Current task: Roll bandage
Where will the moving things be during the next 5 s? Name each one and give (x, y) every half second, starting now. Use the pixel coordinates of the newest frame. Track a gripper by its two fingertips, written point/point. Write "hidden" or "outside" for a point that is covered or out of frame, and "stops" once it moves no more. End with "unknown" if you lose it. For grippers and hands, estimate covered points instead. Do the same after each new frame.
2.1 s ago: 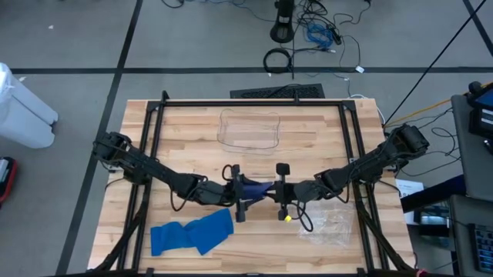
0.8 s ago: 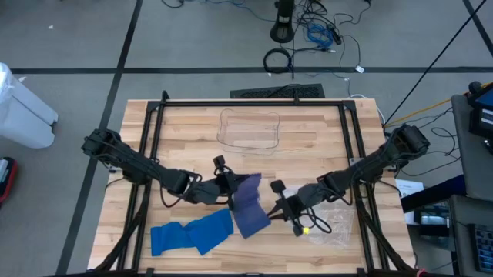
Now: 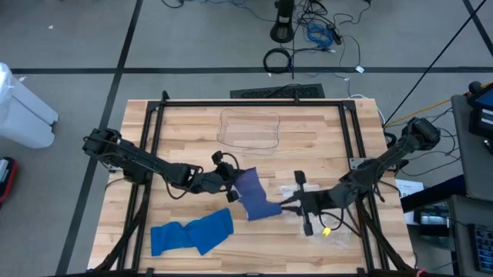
purple elastic bandage: (255, 196) (259, 176) (255, 180) (259, 180) (272, 169) (281, 180) (271, 197) (260, 200) (257, 195) (258, 182) (259, 193)
robot's left gripper: (245, 172)/(245, 172) (245, 188)/(245, 188) (239, 211)/(239, 212) (244, 207)/(243, 212) (245, 198)/(243, 211) (243, 189)/(242, 201) (242, 195)/(241, 201) (246, 188)/(246, 198) (249, 196)/(247, 206) (248, 204)/(245, 215) (247, 215)/(247, 215)
robot's right gripper: (274, 206)/(274, 206) (279, 172)/(279, 172) (279, 163)/(279, 163) (282, 164)/(282, 164) (289, 166)/(289, 166) (292, 181)/(292, 181) (285, 196)/(285, 196) (271, 195)/(271, 195) (272, 187)/(272, 187) (276, 173)/(276, 173) (278, 175)/(278, 175)

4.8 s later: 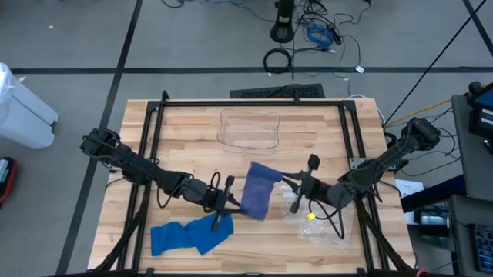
purple elastic bandage: (260, 189) (258, 200) (258, 209) (259, 210) (258, 212) (258, 211) (259, 214) (260, 217) (260, 226) (257, 216) (253, 207)
robot's left gripper: (248, 212)/(247, 214) (248, 222)/(248, 222) (249, 220)/(249, 221) (253, 201)/(253, 201) (252, 196)/(252, 196) (250, 191)/(251, 200) (250, 190)/(251, 206) (250, 195)/(248, 214) (241, 191)/(239, 209) (239, 203)/(234, 222) (245, 211)/(242, 223)
robot's right gripper: (277, 174)/(277, 174) (277, 177)/(277, 177) (269, 195)/(269, 195) (268, 212)/(268, 212) (270, 219)/(270, 219) (270, 221)/(270, 221) (271, 226)/(271, 226) (271, 227)/(271, 227) (271, 224)/(271, 224) (269, 215)/(269, 215) (263, 205)/(263, 205)

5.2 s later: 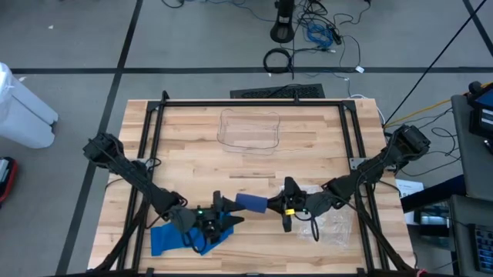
purple elastic bandage: (251, 203) (251, 205) (252, 207) (252, 209) (252, 207) (257, 205) (263, 202) (265, 202) (267, 202) (270, 203) (273, 203)
robot's left gripper: (245, 210)/(243, 221) (244, 208)/(243, 213) (243, 211)/(243, 214) (242, 212)/(242, 213) (238, 192)/(238, 192) (247, 188)/(247, 188) (251, 197)/(251, 197) (250, 206)/(250, 206) (249, 215)/(249, 215) (249, 223)/(246, 231) (249, 200)/(246, 213)
robot's right gripper: (262, 204)/(262, 204) (262, 206)/(262, 206) (262, 206)/(262, 206) (262, 208)/(262, 208) (266, 218)/(266, 218) (266, 215)/(266, 215) (276, 204)/(276, 204) (282, 202)/(282, 202) (289, 195)/(289, 195) stops

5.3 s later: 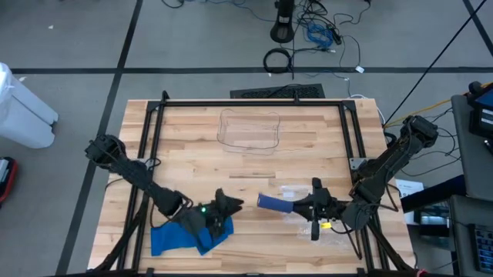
robot's left gripper: (244, 203)/(242, 209) (255, 209)/(252, 208) (258, 205)/(254, 204) (253, 194)/(251, 195) (253, 197)/(250, 198) (257, 200)/(255, 201) (256, 201)/(256, 203) (255, 204)/(255, 205) (258, 210)/(257, 211) (257, 214)/(256, 215) (256, 218)/(255, 218)

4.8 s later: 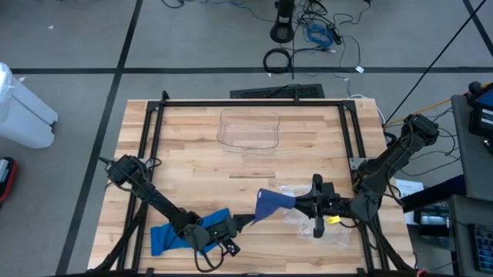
robot's left gripper: (256, 218)/(255, 218) (256, 218)/(255, 218) (256, 217)/(256, 218) (260, 217)/(259, 217) (262, 212)/(261, 213) (262, 209)/(262, 212) (264, 205)/(262, 206) (263, 209)/(263, 209) (260, 233)/(260, 233) (261, 237)/(261, 237) (264, 235)/(264, 235)
robot's right gripper: (287, 201)/(287, 201) (288, 204)/(288, 204) (285, 209)/(285, 209) (283, 204)/(283, 204) (281, 203)/(281, 203) (279, 201)/(279, 201) (274, 204)/(274, 204) (274, 200)/(274, 200) (277, 192)/(277, 192) (282, 196)/(282, 196) (284, 198)/(284, 198)

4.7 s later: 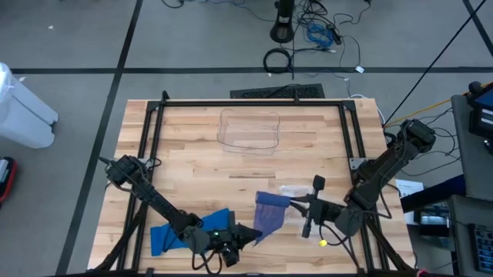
purple elastic bandage: (270, 212) (273, 211) (273, 214) (273, 217) (272, 215) (273, 209) (282, 198) (286, 190) (285, 196) (289, 194) (292, 201)
robot's left gripper: (261, 237)/(261, 237) (265, 233)/(265, 233) (266, 232)/(266, 232) (268, 215)/(268, 215) (266, 210)/(267, 210) (266, 233)/(266, 234) (269, 224)/(268, 227) (263, 223)/(262, 226) (263, 212)/(260, 210) (265, 204)/(262, 202) (267, 195)/(265, 194)
robot's right gripper: (284, 198)/(284, 198) (285, 196)/(285, 196) (286, 198)/(286, 198) (284, 211)/(284, 211) (282, 211)/(282, 211) (285, 195)/(285, 195) (299, 196)/(299, 196) (299, 193)/(299, 193) (299, 198)/(299, 198) (302, 197)/(302, 197) (306, 206)/(306, 206)

